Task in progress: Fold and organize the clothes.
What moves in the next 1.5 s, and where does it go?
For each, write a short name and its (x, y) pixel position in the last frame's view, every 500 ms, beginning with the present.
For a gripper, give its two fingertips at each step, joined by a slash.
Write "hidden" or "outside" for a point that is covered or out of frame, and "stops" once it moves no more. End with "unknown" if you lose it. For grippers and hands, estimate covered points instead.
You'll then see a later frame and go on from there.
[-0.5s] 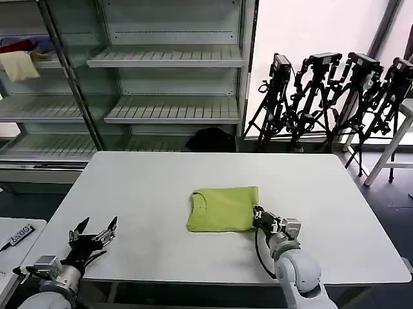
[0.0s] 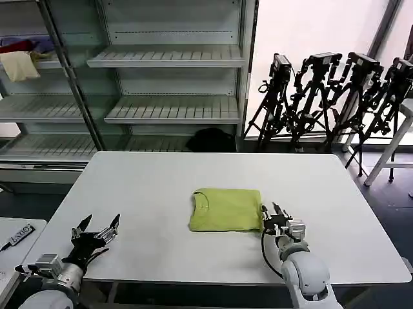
robot's left gripper: (94, 214)/(118, 213) (95, 205)/(119, 205) (98, 199)/(122, 200) (102, 199)/(126, 200)
robot's right gripper: (255, 201)/(277, 199) (297, 198)/(322, 194) (320, 195)/(346, 191) (320, 192)/(346, 189)

